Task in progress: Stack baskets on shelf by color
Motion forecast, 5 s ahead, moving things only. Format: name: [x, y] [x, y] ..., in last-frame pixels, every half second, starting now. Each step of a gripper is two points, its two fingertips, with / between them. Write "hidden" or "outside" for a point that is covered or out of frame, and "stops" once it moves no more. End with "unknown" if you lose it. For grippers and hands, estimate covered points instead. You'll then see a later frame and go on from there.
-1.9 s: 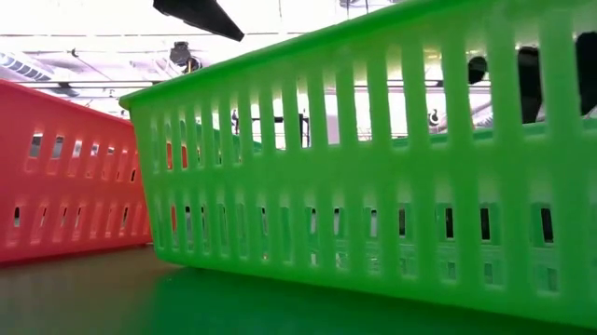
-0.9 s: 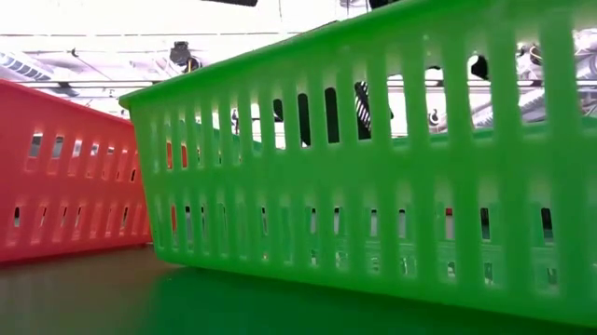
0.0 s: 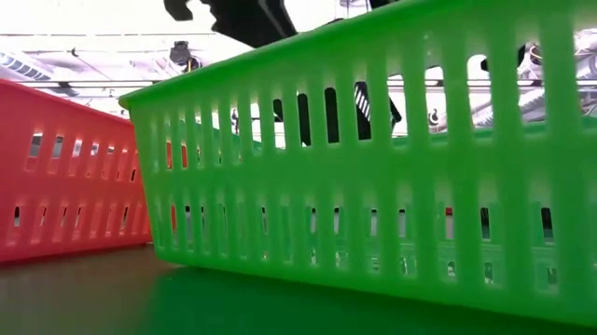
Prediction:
black plastic basket: [336, 100] [328, 98] [305, 92] [247, 58] [204, 49] [184, 69] [164, 89] [153, 117] [144, 140] [139, 156] [137, 167]
robot's left gripper: [303, 53]/[294, 58] [300, 64]/[295, 66] [289, 73]/[288, 73] [232, 41]/[232, 41] [174, 17]/[174, 18] [152, 41]/[151, 41] [152, 68]/[152, 68] [146, 103]/[145, 103] [137, 122]/[137, 122] [137, 131]/[136, 131] [136, 144]/[135, 144]
robot's right gripper: [363, 69]/[363, 69] [364, 70]/[363, 70] [355, 47]/[345, 42] outside outside outside [397, 1]/outside [387, 12]/[387, 8] stops

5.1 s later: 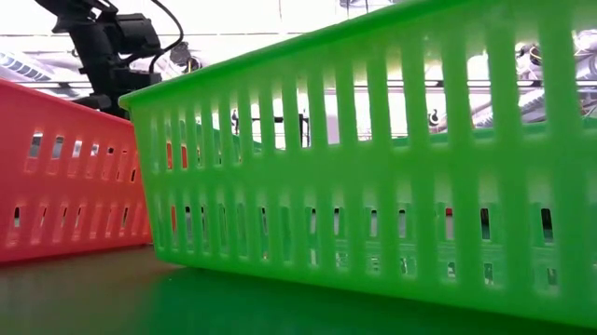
red plastic basket: [73, 173] [73, 173] [73, 173] [73, 173] [73, 173] [73, 173] [73, 173] [73, 173] [71, 173] [74, 169] [118, 133]
green plastic basket: [378, 162] [378, 162] [378, 162] [378, 162] [378, 162] [378, 162] [378, 162] [378, 162] [378, 162] [368, 131] [378, 142]
robot's left gripper: [136, 144]/[135, 144] [132, 144]/[129, 146] [129, 143]/[121, 148] [137, 134]/[134, 138] [156, 115]/[157, 115] [162, 81]/[162, 80] [163, 68]/[163, 68] stops
robot's right gripper: [387, 14]/[387, 13] [387, 14]/[387, 13] [387, 14]/[387, 13] [386, 5]/[386, 4] outside outside outside [146, 28]/[143, 36] [151, 99]/[144, 98] [153, 142]/[147, 136] [152, 129]/[152, 129]

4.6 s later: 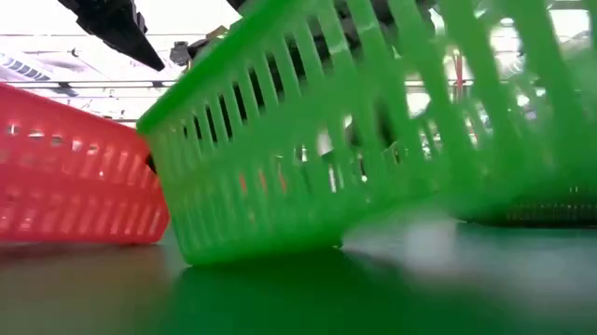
red plastic basket: [75, 167] [128, 124] [195, 82] [253, 64] [264, 87] [266, 117] [267, 139] stops
green plastic basket: [366, 123] [381, 147] [390, 162] stops
robot's left gripper: [164, 69]/[164, 68] [164, 69]/[164, 68] [168, 69]/[167, 68] [172, 58]/[172, 58] [170, 56]/[170, 55] stops
robot's right gripper: [153, 145]/[149, 141] [156, 115]/[156, 114] [234, 62]/[234, 62] [270, 51]/[270, 50] [270, 56]/[270, 55] [275, 88]/[275, 87] [270, 123]/[270, 123] [272, 129]/[273, 129] stops

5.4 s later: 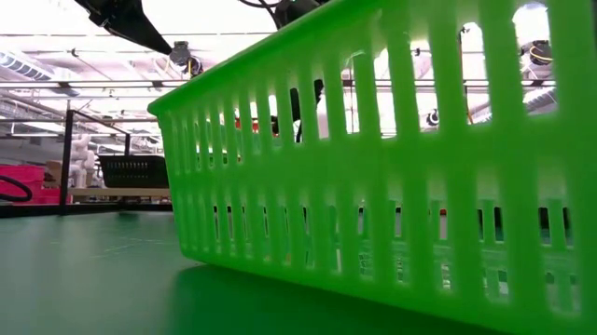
red plastic basket: [267, 141] [268, 145] [269, 156] [270, 164] hidden hidden hidden hidden hidden hidden hidden
green plastic basket: [390, 162] [390, 162] [390, 162] [390, 162] [390, 162] [390, 162] [390, 162] [390, 162] [376, 161] [361, 161] [347, 160]
robot's left gripper: [173, 53]/[173, 53] [173, 53]/[173, 52] [173, 53]/[173, 53] [172, 53]/[172, 53] [175, 49]/[175, 48] [223, 9]/[222, 7] outside [246, 82]/[190, 108] [269, 101]/[238, 118] [281, 143]/[252, 157] [277, 124]/[251, 135]
robot's right gripper: [278, 132]/[278, 132] [281, 133]/[281, 133] [280, 134]/[281, 131] [277, 133]/[278, 129] [276, 108]/[277, 103] [335, 37]/[331, 41] [452, 27]/[434, 38] [446, 3]/[428, 17] outside/[424, 11] outside/[421, 5] outside/[421, 7]

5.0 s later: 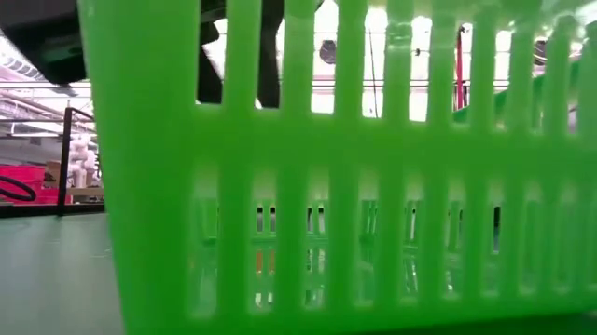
green plastic basket: [347, 160] [343, 160] [323, 158] [242, 150] [193, 142] [215, 53] [215, 80] [211, 107] [207, 134] [204, 149] [202, 158]
robot's left gripper: [277, 124]/[251, 135] [290, 131]/[282, 131] [292, 146]/[289, 142] [290, 159]/[289, 159] [245, 79]/[244, 78] [222, 21]/[222, 21] [217, 54]/[217, 54] [218, 101]/[218, 101] [219, 118]/[218, 118] [218, 121]/[218, 120] [220, 125]/[217, 123]
robot's right gripper: outside/[421, 7] outside/[419, 8] outside/[419, 8] outside/[418, 7] outside/[402, 5] [399, 69]/[391, 66] [379, 62]/[376, 56] [388, 65]/[384, 60] stops

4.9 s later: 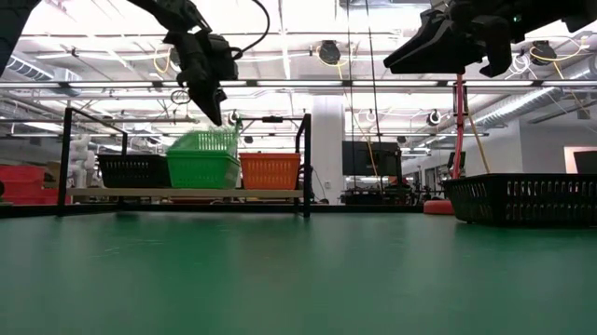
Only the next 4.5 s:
black plastic basket: [526, 199] [526, 199] [526, 199] [526, 199] [526, 199] [522, 194] [521, 181] [530, 174] stops
robot's left gripper: [219, 124]/[216, 123] [223, 126]/[221, 125] [212, 54]/[213, 53] [233, 3]/[233, 2] [235, 25]/[235, 24] outside [262, 4]/outside [300, 21]/[296, 13] [376, 71]/[375, 61] [440, 141]/[447, 133]
robot's right gripper: [389, 62]/[384, 58] [389, 62]/[384, 58] [402, 77]/[398, 73] [502, 138]/[490, 144] [538, 143]/[522, 153] [510, 179]/[497, 181] [458, 107]/[456, 108] [461, 117]/[461, 117] [472, 113]/[472, 113] [471, 113]/[471, 113]

